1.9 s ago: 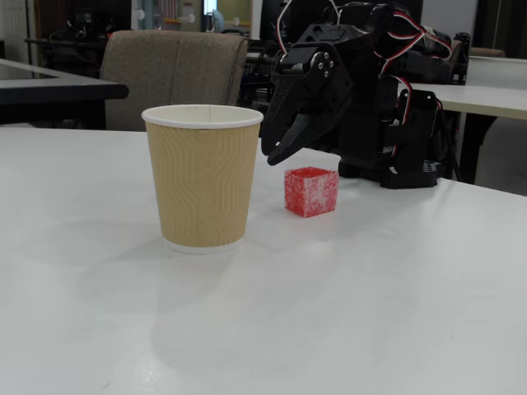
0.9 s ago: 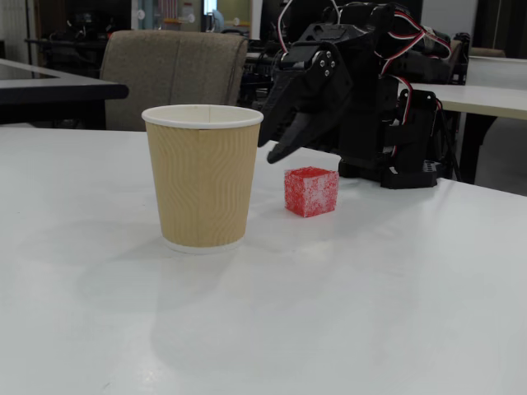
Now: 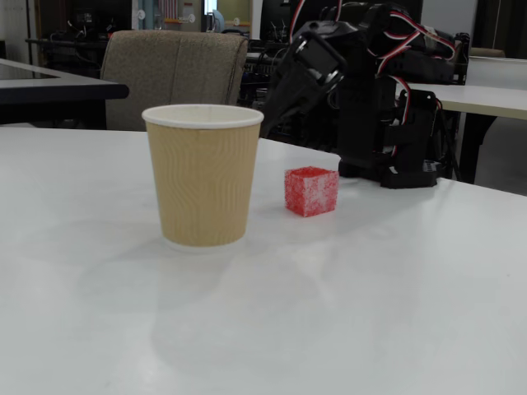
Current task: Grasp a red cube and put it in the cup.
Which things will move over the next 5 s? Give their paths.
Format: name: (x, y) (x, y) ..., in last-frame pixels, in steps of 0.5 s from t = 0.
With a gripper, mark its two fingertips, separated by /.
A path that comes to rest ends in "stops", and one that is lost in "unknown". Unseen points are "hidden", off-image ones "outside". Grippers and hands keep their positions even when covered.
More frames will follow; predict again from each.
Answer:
red cube: (311, 191) (311, 191) (311, 191) (311, 191) (311, 191) (311, 191) (312, 192) (314, 193) (300, 187) (282, 178) (268, 153)
black robot gripper: (262, 137)/(245, 140) (245, 96)/(211, 110) (257, 121)/(226, 127) (270, 146)/(242, 143) (289, 166)/(257, 159) (318, 178)/(272, 174) (336, 188)/(286, 180) (351, 197)/(300, 184) (320, 190)/(286, 180) (295, 181)/(270, 171) (274, 155)/(255, 149)

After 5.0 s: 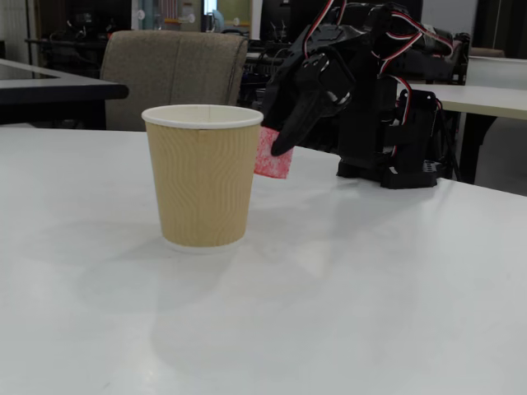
red cube: (268, 153) (250, 146) (236, 131) (212, 124) (189, 64) (202, 40) (220, 55) (231, 61) (222, 45) (220, 34) hidden
black robot gripper: (274, 155)/(255, 149) (255, 145)/(240, 142) (240, 128)/(227, 129) (215, 118)/(204, 125) (190, 60)/(188, 71) (206, 33)/(197, 48) (226, 52)/(210, 61) (238, 58)/(219, 67) (230, 40)/(211, 54) (232, 20)/(206, 46) (230, 14)/(203, 46)

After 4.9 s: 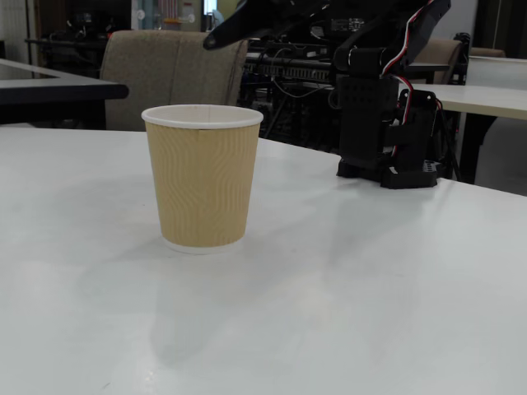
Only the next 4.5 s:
black robot gripper: (238, 7)/(205, 46) (200, 39)/(197, 47) (205, 66)/(204, 75) (210, 92)/(211, 103) (223, 115)/(226, 127) (248, 135)/(252, 145) (273, 154)/(277, 163) (282, 161)/(287, 170) stops

